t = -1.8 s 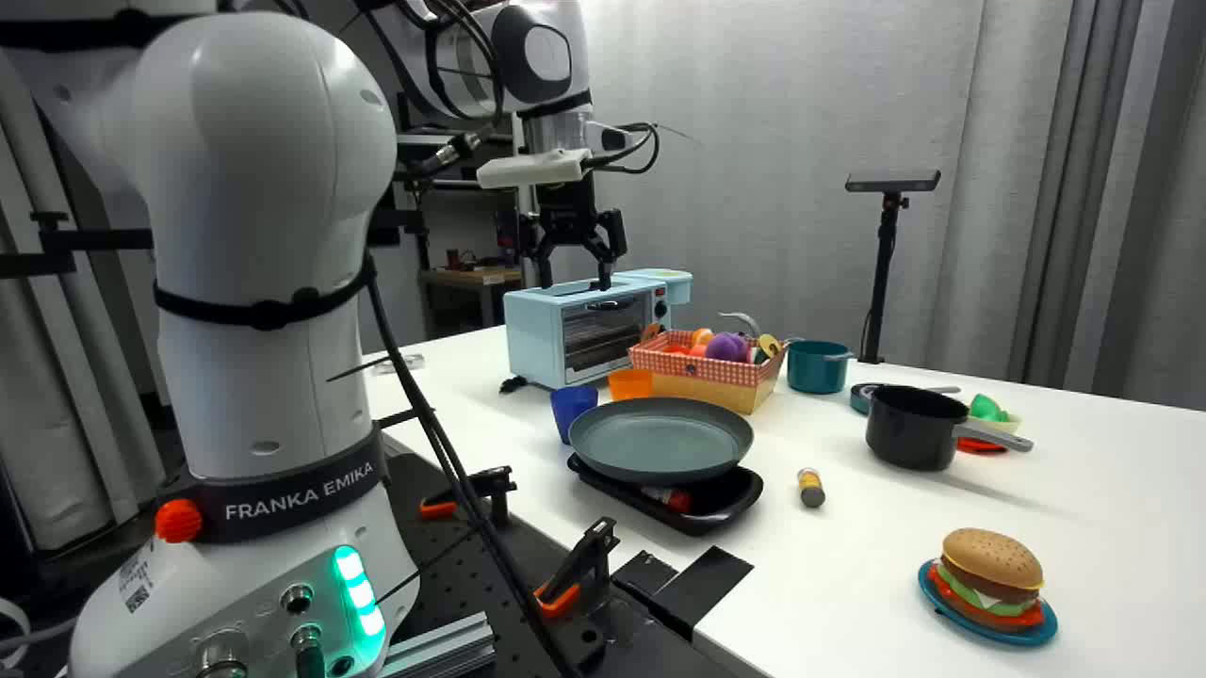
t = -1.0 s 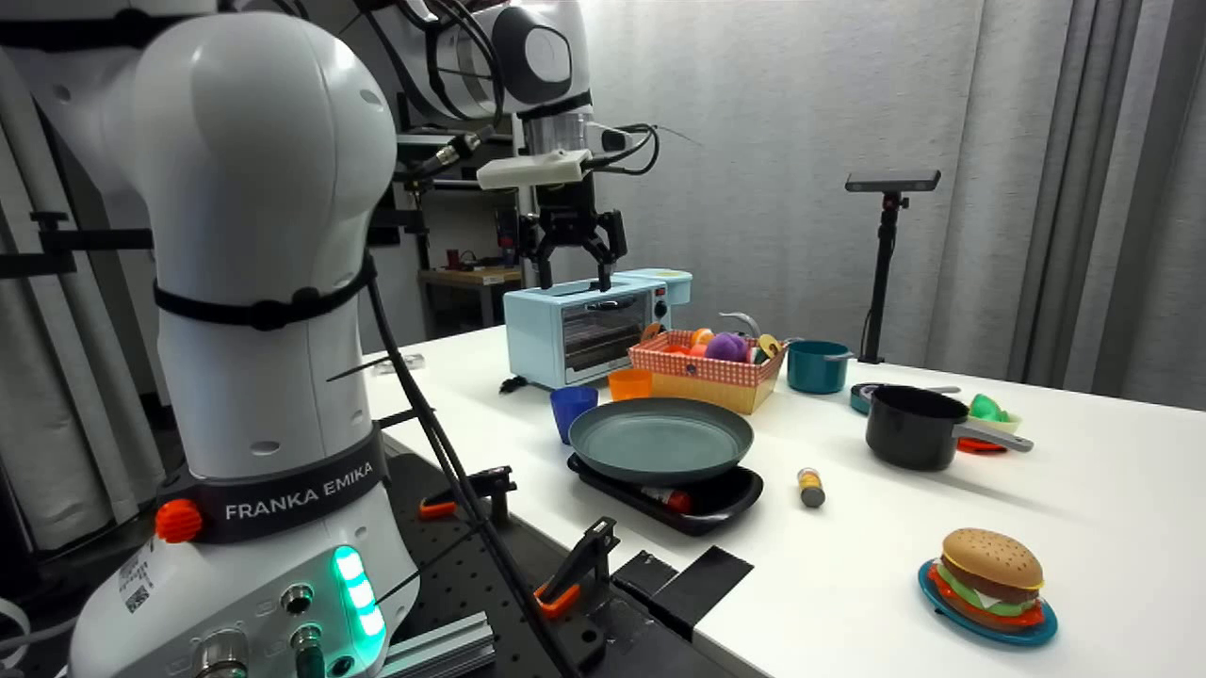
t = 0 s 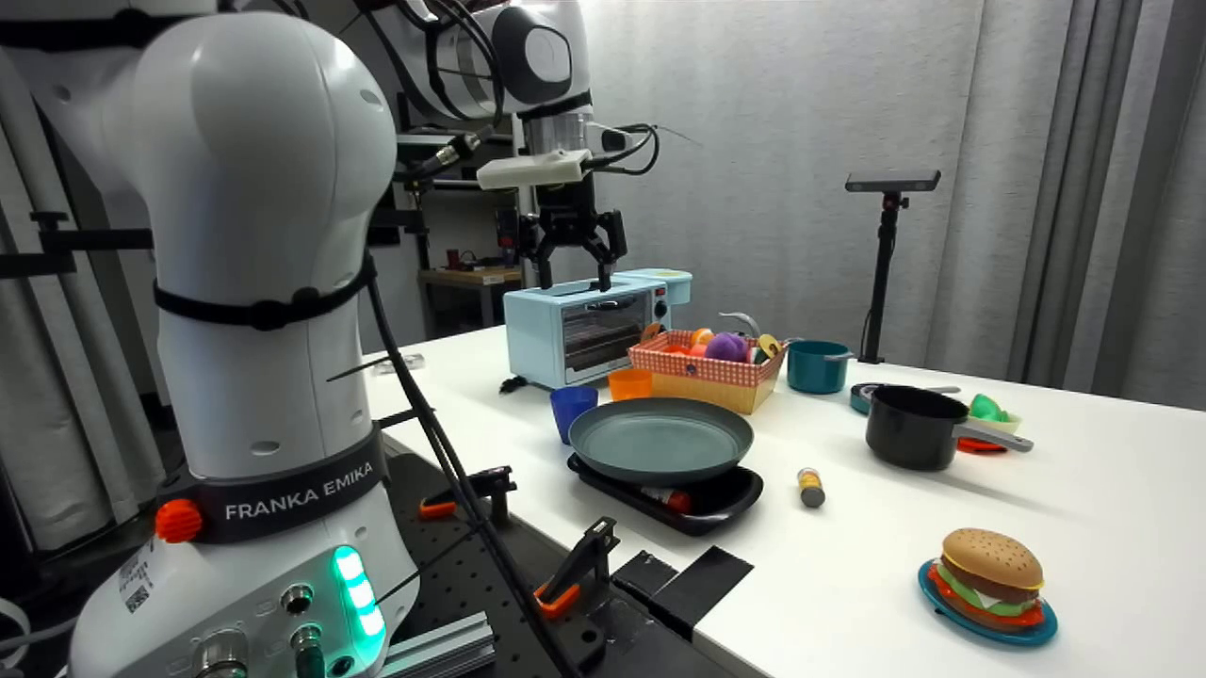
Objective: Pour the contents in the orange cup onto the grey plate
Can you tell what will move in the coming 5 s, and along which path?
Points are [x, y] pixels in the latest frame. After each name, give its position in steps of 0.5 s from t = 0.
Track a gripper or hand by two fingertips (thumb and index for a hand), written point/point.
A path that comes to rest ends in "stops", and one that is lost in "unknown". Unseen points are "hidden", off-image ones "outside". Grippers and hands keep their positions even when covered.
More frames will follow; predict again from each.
gripper: [604, 289]/[550, 288] [604, 289]/[550, 288] [604, 289]/[550, 288] [611, 296]/[555, 296] [622, 301]/[566, 302] [633, 308]/[578, 309] [628, 323]/[573, 322] [626, 327]/[572, 327] [627, 333]/[573, 333] [627, 337]/[575, 338] [628, 343]/[578, 343]

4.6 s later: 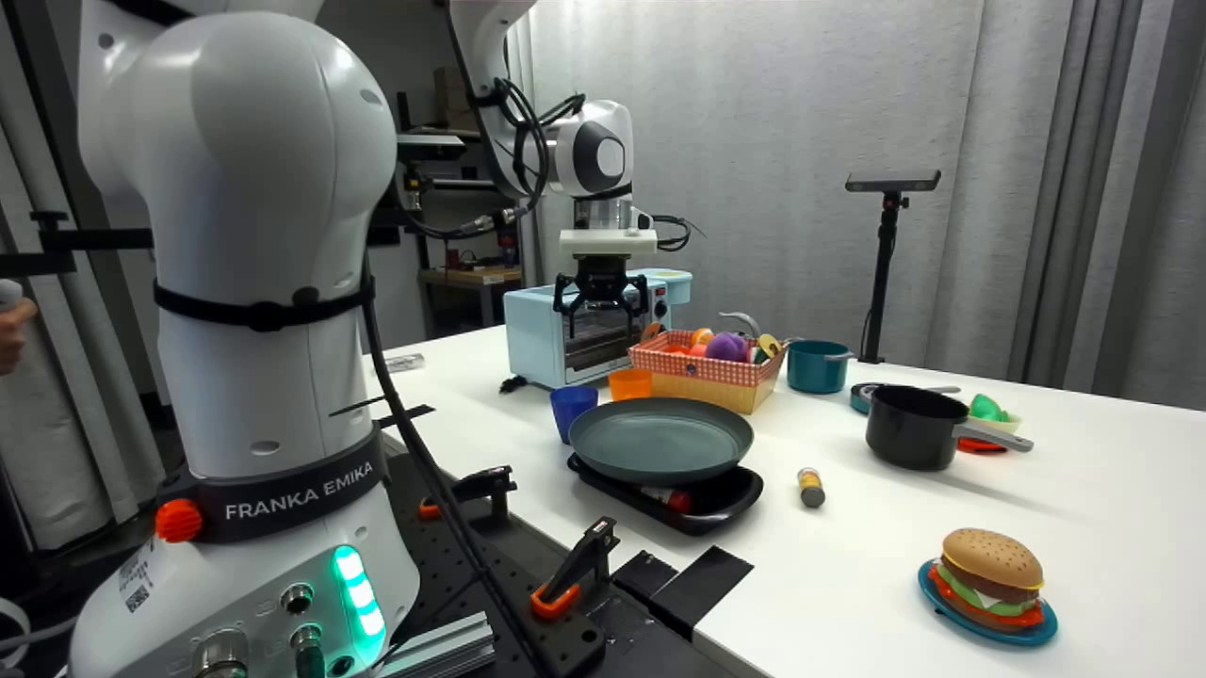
orange cup: [631, 392] [631, 392] [631, 392] [631, 392] [631, 392] [631, 392] [630, 392] [630, 392] [633, 380] [624, 360] [632, 350]
human hand: [4, 298]/[34, 305] [5, 314]/[35, 320] [5, 331]/[37, 335] [7, 343]/[39, 346] [9, 352]/[42, 356] [10, 352]/[42, 358] [6, 344]/[34, 349] [3, 335]/[26, 341] outside outside outside
gripper: [627, 338]/[575, 338] [629, 346]/[579, 345] [628, 359]/[579, 357] [623, 372]/[574, 368] [622, 381]/[573, 375] [621, 389]/[573, 382] [611, 392]/[587, 389] [610, 385]/[606, 384] [616, 372]/[614, 372] [606, 352]/[604, 351] [601, 331]/[599, 331]

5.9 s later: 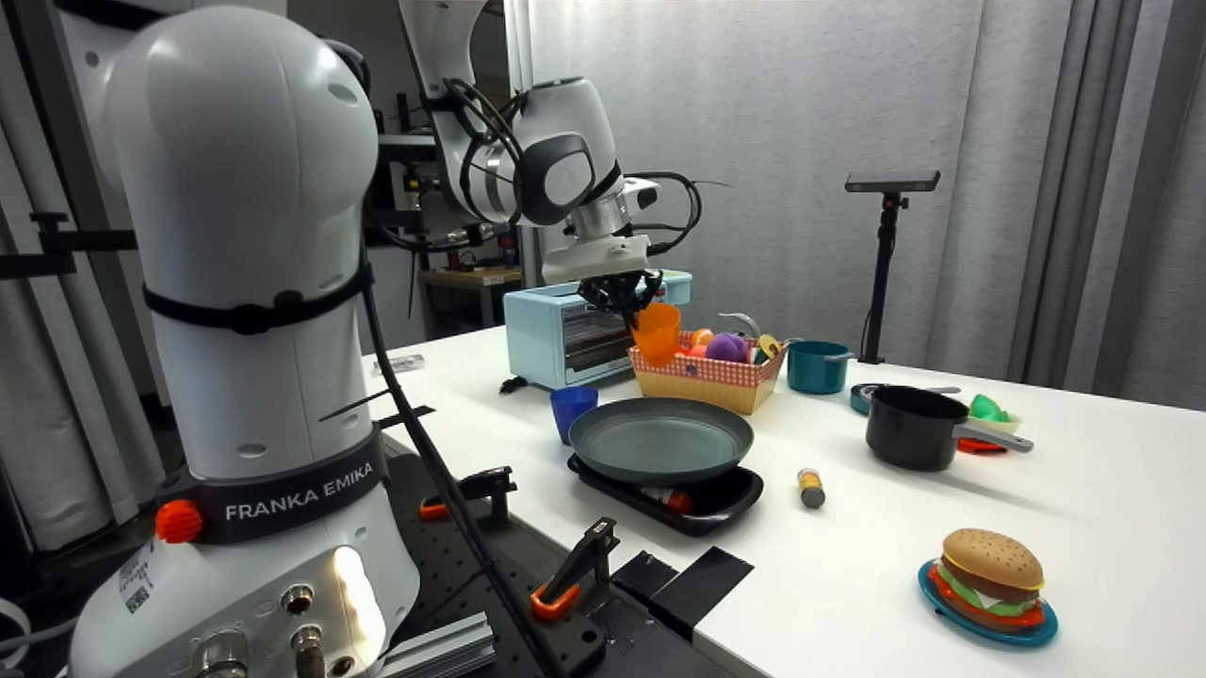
orange cup: [656, 335] [706, 320] [702, 306] [692, 279] [707, 262] [741, 224] [761, 187] [734, 198] [740, 190] [747, 181] [761, 154]
gripper: [633, 328]/[631, 328] [685, 312]/[682, 312] [679, 310]/[677, 310] [658, 285]/[656, 286] [677, 268]/[675, 269] [725, 224]/[723, 226] [736, 204]/[734, 206] [702, 221]/[701, 223] [705, 225]/[704, 227] [723, 204]/[723, 207] [739, 181]/[739, 184]

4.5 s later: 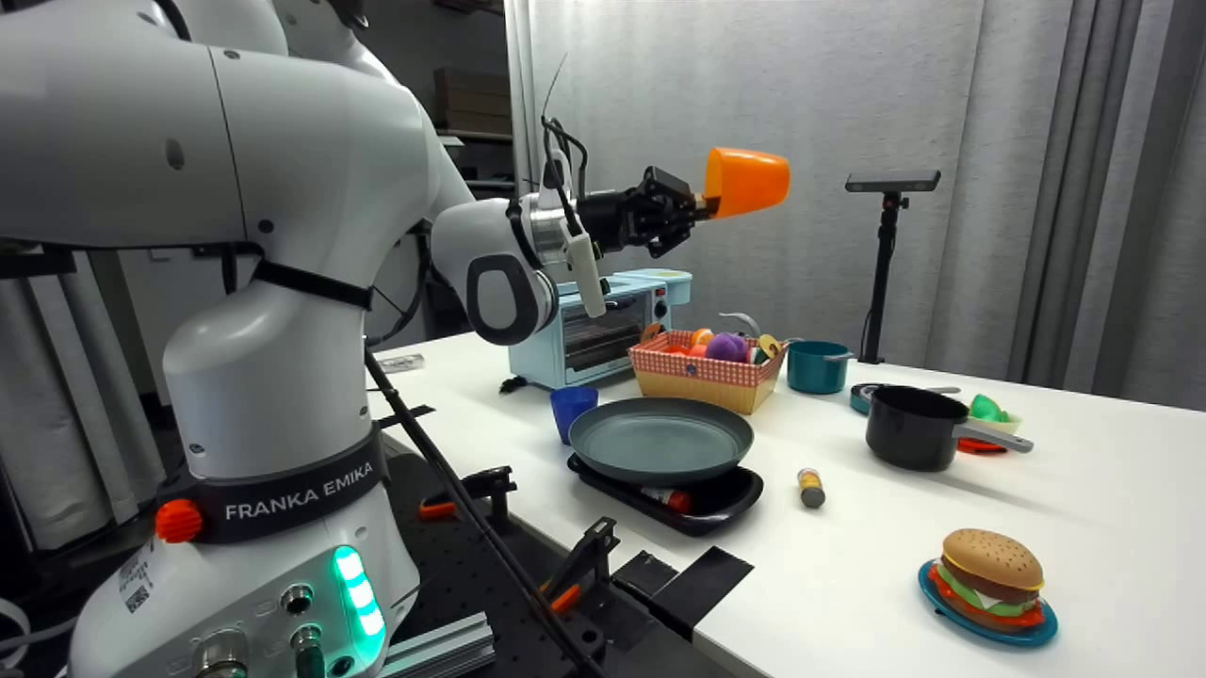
orange cup: [746, 183] [761, 155] [759, 139] [759, 135] [761, 134] [761, 134] [759, 139] [775, 149] [803, 161] [821, 188] [807, 231]
yellow toy fry: hidden [713, 198] [661, 424] stops
yellow toy fry: hidden hidden hidden hidden [718, 171] [695, 457] stops
yellow toy fry: hidden hidden hidden hidden hidden [664, 442] [614, 433] stops
yellow toy fry: hidden hidden hidden hidden hidden hidden hidden hidden hidden [658, 435] [626, 426]
gripper: [722, 206]/[722, 208] [739, 182]/[738, 185] [739, 168]/[739, 171] [739, 162]/[739, 165] [740, 164]/[740, 166] [740, 163]/[741, 166] [738, 168]/[739, 171] [749, 177]/[749, 180] [776, 183]/[775, 186] [795, 203]/[794, 205] [770, 241]/[769, 242]

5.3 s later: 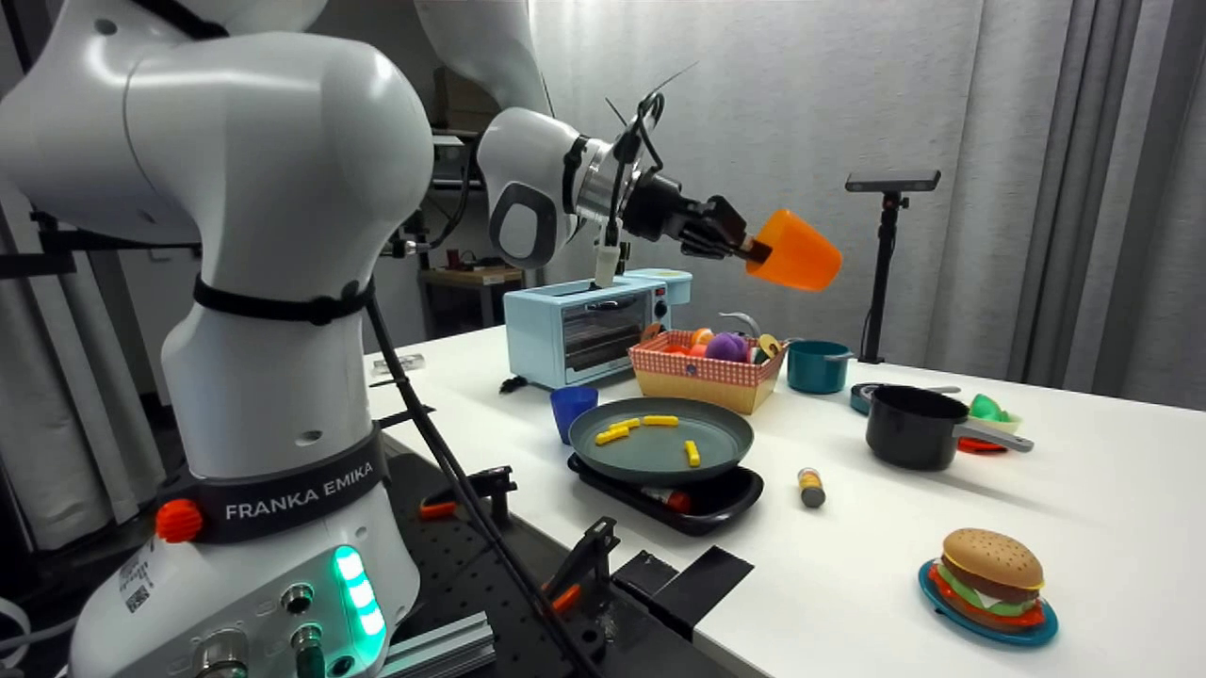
orange cup: [793, 252] [775, 298] [767, 327] [762, 353] [757, 379] [765, 391] [775, 375] [780, 357] [774, 339] [776, 346] [778, 353]
human hand: outside outside outside outside [62, 343]/[113, 373] [80, 341]/[129, 369] [104, 332]/[148, 363] [115, 329]/[158, 359] [98, 339]/[153, 363] [95, 354]/[152, 375] [92, 369]/[151, 387]
gripper: [766, 255]/[765, 256] [758, 289]/[756, 289] [711, 327]/[709, 327] [708, 361]/[706, 360] [736, 369]/[733, 368] [745, 379]/[742, 379] [749, 372]/[747, 371] [761, 340]/[758, 339] [754, 327]/[751, 326] [763, 332]/[761, 332] [755, 342]/[752, 342]

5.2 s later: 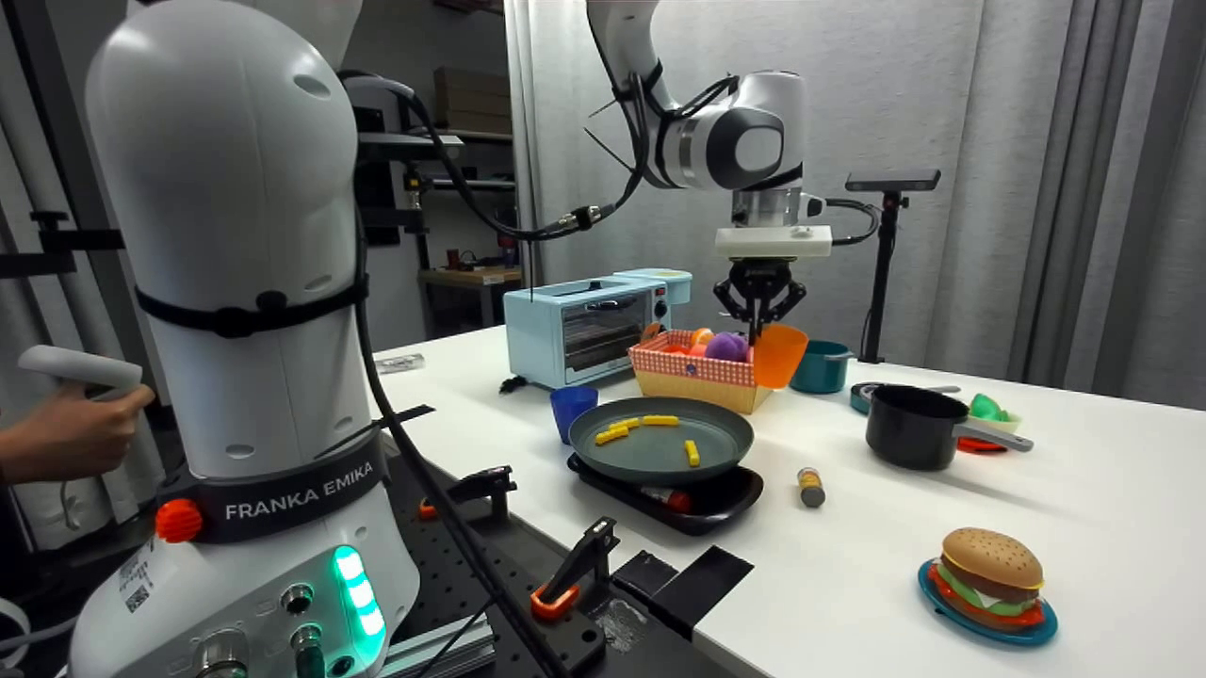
orange cup: [778, 356] [788, 366] [792, 381] [794, 395] [798, 403] [803, 409] [807, 418] [810, 428] stops
human hand: [90, 375]/[151, 392] [102, 393]/[158, 409] [111, 413]/[165, 425] [115, 424]/[168, 437] [121, 434]/[174, 446] [121, 440]/[174, 451] [119, 440]/[176, 448] [117, 439]/[181, 443] outside outside outside
gripper: [756, 344]/[754, 344] [767, 353]/[764, 353] [769, 370]/[767, 370] [770, 382]/[768, 382] [773, 390]/[770, 390] [780, 397]/[778, 397] [782, 402]/[780, 402] [792, 403]/[772, 404] [806, 397]/[753, 398] [796, 384]/[736, 385] [754, 380]/[696, 378]

